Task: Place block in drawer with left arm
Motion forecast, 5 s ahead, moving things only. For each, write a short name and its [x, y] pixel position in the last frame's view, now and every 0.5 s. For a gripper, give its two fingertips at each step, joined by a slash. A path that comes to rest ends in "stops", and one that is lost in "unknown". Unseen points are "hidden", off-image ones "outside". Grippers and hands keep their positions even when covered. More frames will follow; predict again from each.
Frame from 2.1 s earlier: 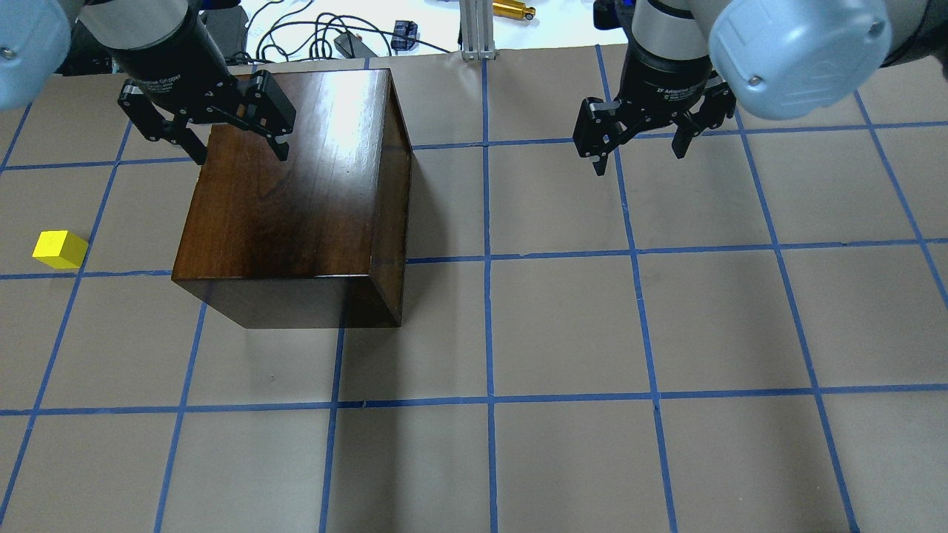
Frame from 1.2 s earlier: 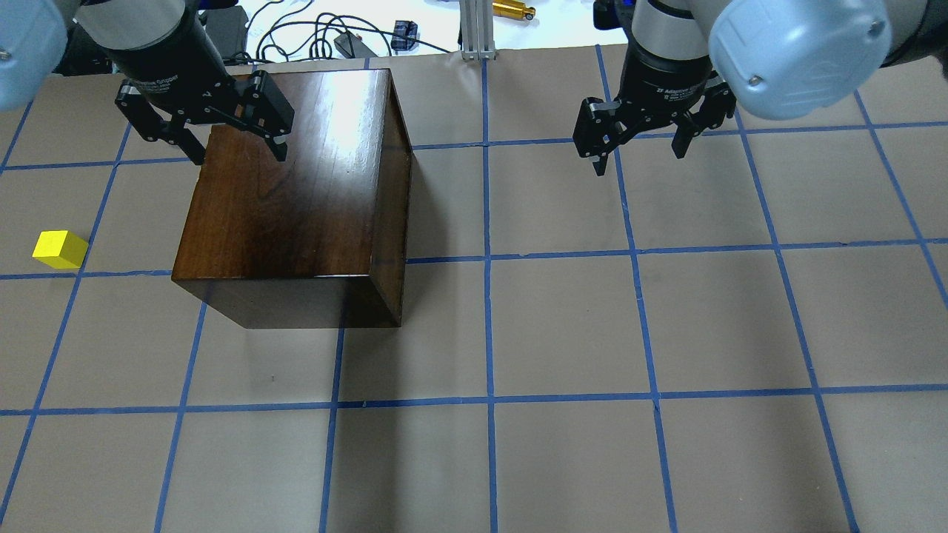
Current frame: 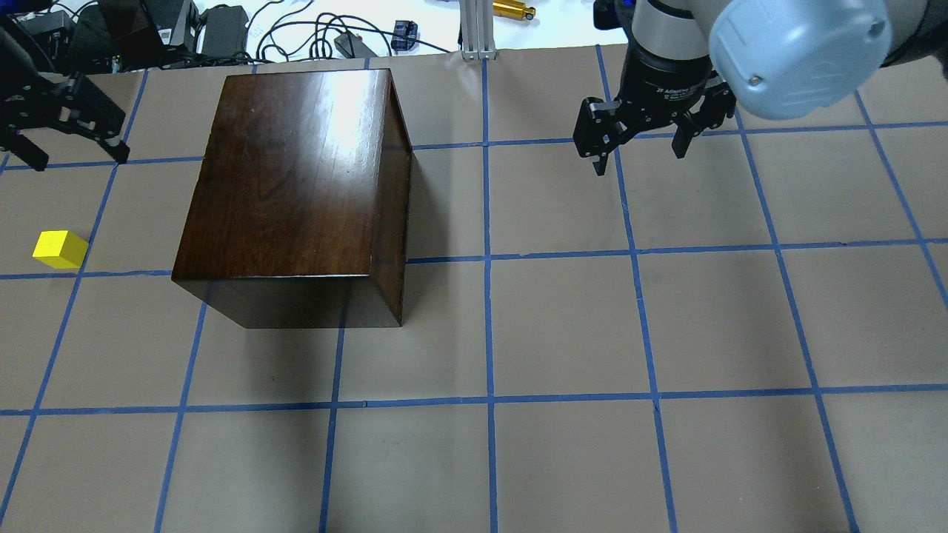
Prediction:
wooden drawer: hidden hidden hidden hidden hidden hidden hidden hidden hidden [213, 196] [187, 198]
robot's left gripper: [50, 166]/[124, 158] outside/[24, 191] outside/[45, 196] [64, 209]/[106, 198] [131, 200]/[164, 187] [166, 194]/[197, 182] [181, 195]/[210, 182] [192, 199]/[220, 187] [184, 197]/[214, 185] [157, 206]/[188, 194] [125, 216]/[157, 206]

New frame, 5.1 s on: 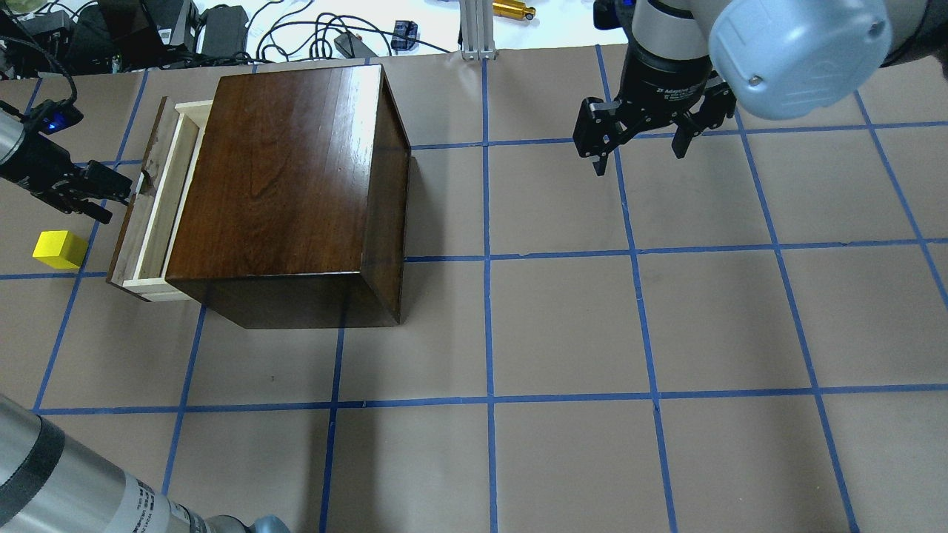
wooden drawer: [181, 198] [166, 200] stops
robot's left gripper: [115, 221]/[148, 211] [94, 226]/[128, 217] [85, 221]/[121, 211] [54, 206]/[94, 197] [17, 197]/[63, 189] outside/[27, 186] [32, 174]/[99, 167] [147, 163]/[221, 152] [208, 160]/[282, 156] [206, 155]/[280, 151] [151, 153]/[226, 151]

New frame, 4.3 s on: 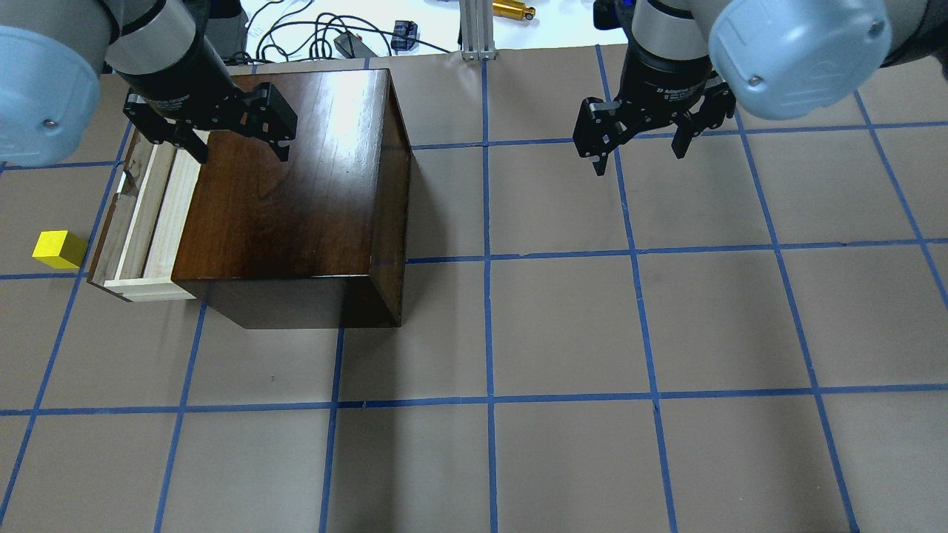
robot's left gripper: [209, 157]/[283, 154] [186, 152]/[260, 148] [81, 164]/[155, 165] outside/[20, 219] outside outside [30, 202]/[18, 248] [48, 217]/[35, 262] [61, 226]/[48, 270] [71, 230]/[56, 274] [68, 234]/[54, 277]

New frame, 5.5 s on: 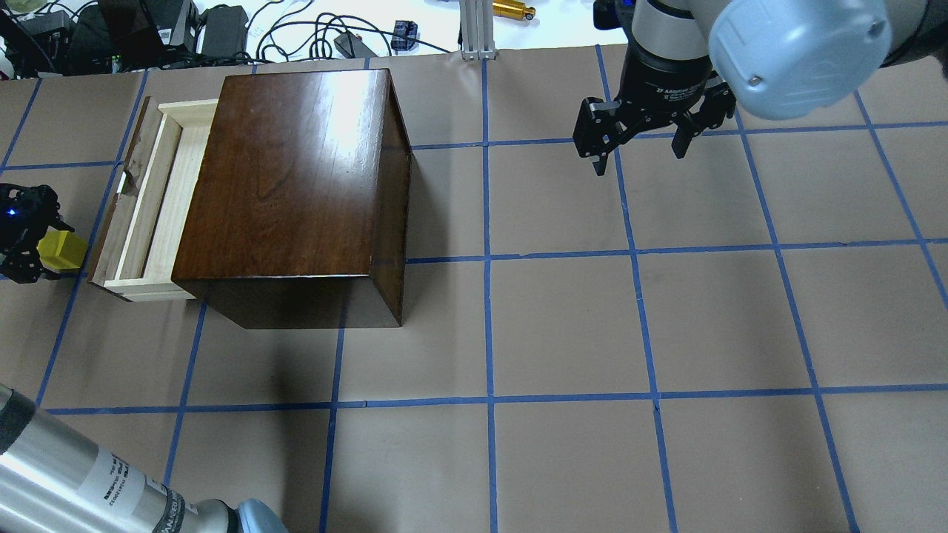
yellow block: [61, 250] [61, 250] [61, 250] [62, 250] [62, 250] [58, 247] [29, 232] [26, 212] [95, 187] [158, 168] [174, 188]
robot's left gripper: [73, 236]/[61, 278] [76, 236]/[63, 279] [76, 237]/[64, 279] [77, 247]/[70, 272] [77, 247]/[70, 272] [74, 245]/[67, 270] [43, 229]/[35, 255] [12, 196]/[2, 227] [99, 150]/[94, 181] [172, 169]/[167, 196] [174, 160]/[167, 207]

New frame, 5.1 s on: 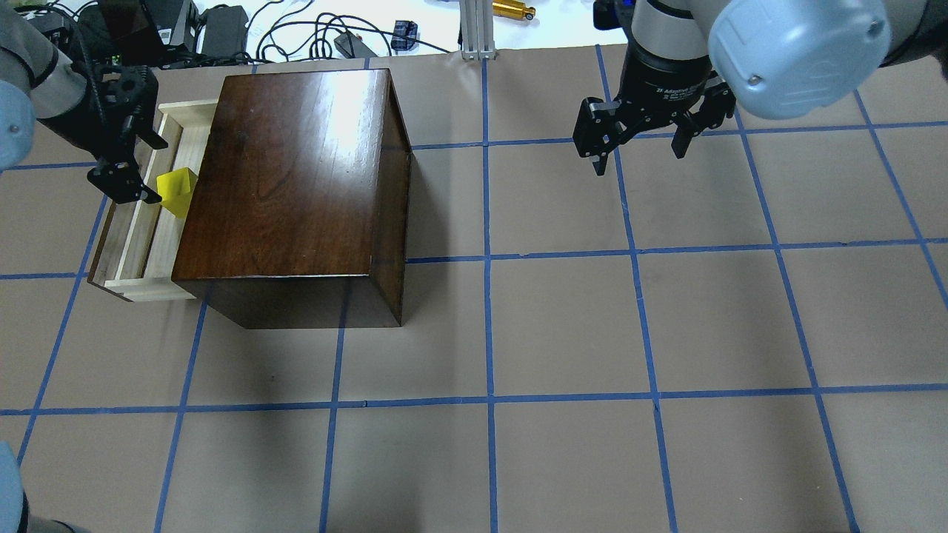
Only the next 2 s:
robot's left gripper: [166, 152]/[160, 201] [121, 145]/[124, 194] [103, 155]/[145, 184] [189, 152]/[259, 155] [234, 148]/[308, 146]

